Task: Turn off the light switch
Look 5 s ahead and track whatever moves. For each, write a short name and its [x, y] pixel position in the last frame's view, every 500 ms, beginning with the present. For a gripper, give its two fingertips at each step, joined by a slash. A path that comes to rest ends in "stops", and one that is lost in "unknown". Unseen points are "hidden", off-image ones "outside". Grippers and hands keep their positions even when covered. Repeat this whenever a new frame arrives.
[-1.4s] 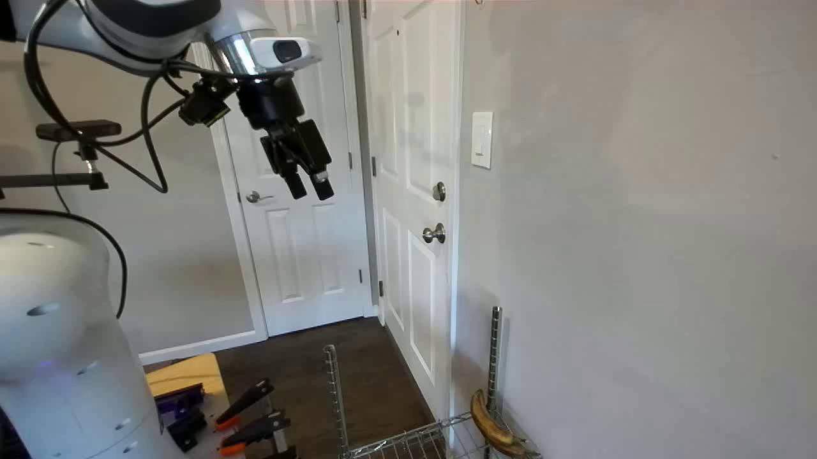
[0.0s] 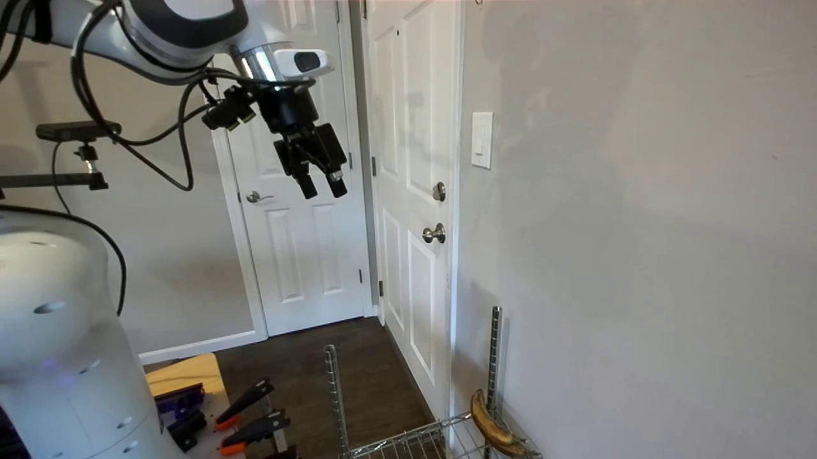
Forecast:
gripper: [341, 196]/[315, 198] [374, 179]/[346, 185] [399, 165]/[373, 172] [421, 153]/[395, 162] [431, 153]/[405, 160] [431, 153]/[405, 160] [444, 153]/[420, 160] [464, 144]/[442, 151] [485, 142]/[463, 149] [497, 146]/[474, 152] [499, 144]/[476, 151]

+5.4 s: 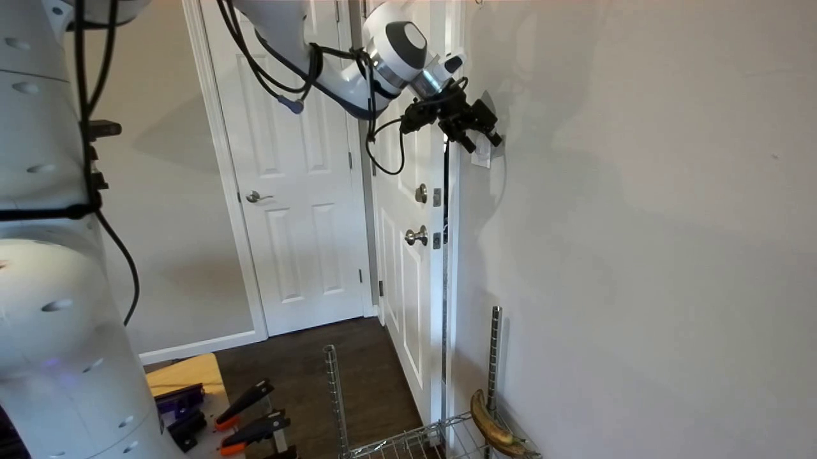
gripper: [498, 144]/[475, 150] [491, 138]/[470, 145] [492, 141]/[472, 149] [496, 141]/[474, 148] [505, 138]/[483, 148] [504, 150]/[482, 157] [494, 152]/[473, 157] [475, 148]/[455, 154] [478, 148]/[458, 154] [484, 154]/[463, 159] [484, 141]/[463, 147]

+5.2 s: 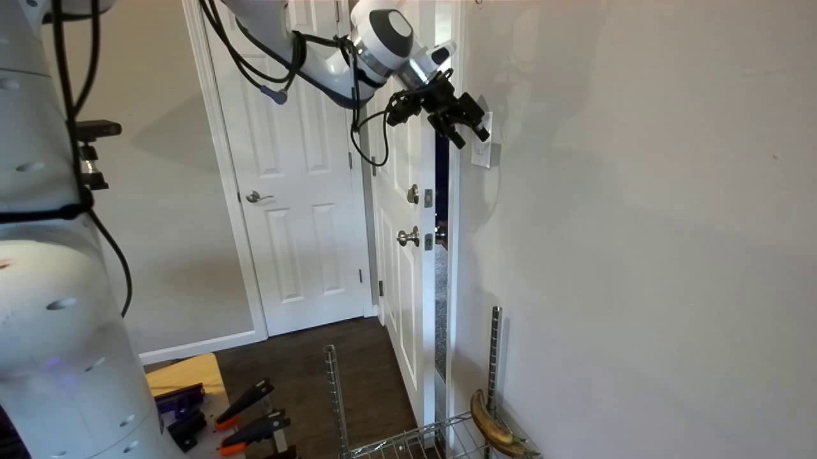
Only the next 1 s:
gripper: [486, 139]/[465, 146] [496, 141]/[474, 149] [503, 146]/[481, 154]

